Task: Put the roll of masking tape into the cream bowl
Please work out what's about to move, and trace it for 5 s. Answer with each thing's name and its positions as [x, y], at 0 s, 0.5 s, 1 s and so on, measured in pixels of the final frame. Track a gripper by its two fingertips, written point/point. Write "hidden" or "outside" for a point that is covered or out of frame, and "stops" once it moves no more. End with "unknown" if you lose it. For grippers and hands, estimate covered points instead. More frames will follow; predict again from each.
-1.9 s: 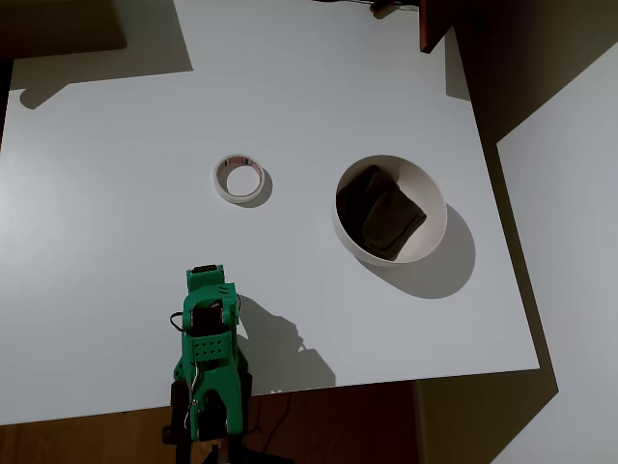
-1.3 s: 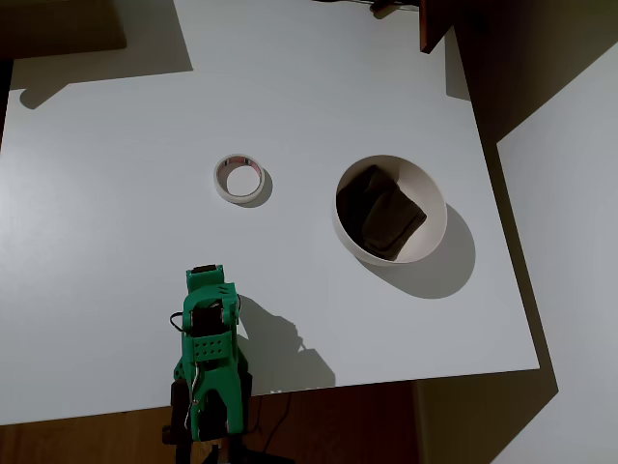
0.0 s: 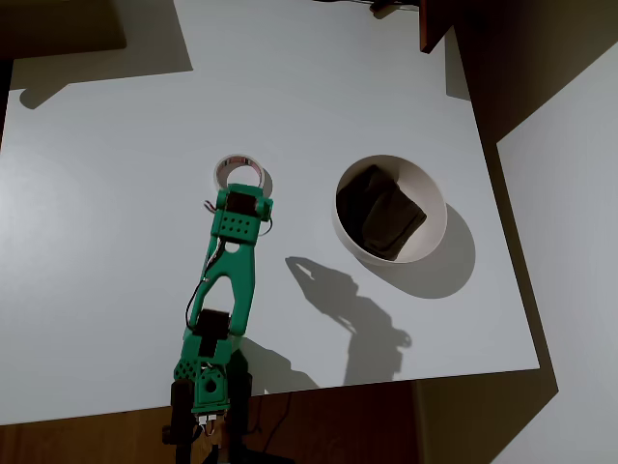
roll of masking tape: [239, 179] [239, 179] [239, 179] [239, 179] [239, 179] [236, 179] [230, 177] [231, 158] [266, 146] [335, 165] [376, 176]
gripper: [244, 215]/[244, 215] [240, 203]/[240, 200] [241, 202]/[246, 175] [241, 200]/[245, 175] [235, 208]/[238, 187] [233, 202]/[234, 196] [230, 201]/[230, 198] [227, 180]/[228, 176] [255, 177]/[256, 173] [337, 185]/[339, 182] [406, 189]/[409, 186]

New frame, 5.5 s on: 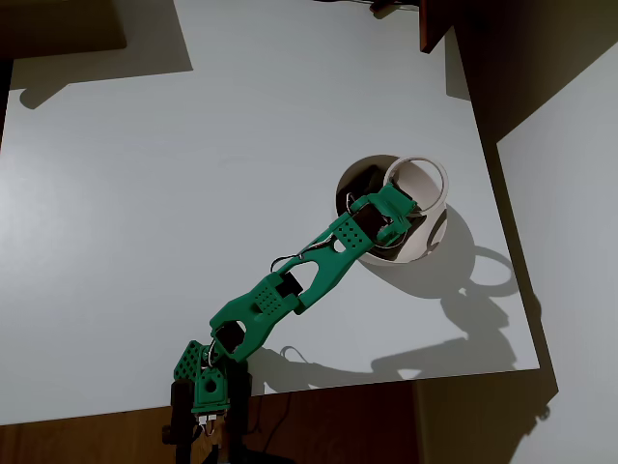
roll of masking tape: [416, 187] [407, 200] [398, 214] [387, 220] stops
gripper: [403, 204]/[406, 201] [396, 218]/[398, 215] [392, 223]/[397, 218] [393, 219]/[394, 217] [360, 184]/[360, 184] [266, 155]/[266, 155] [208, 199]/[208, 199] [210, 241]/[210, 241] [211, 263]/[211, 263] [208, 274]/[208, 274] [209, 275]/[209, 274]

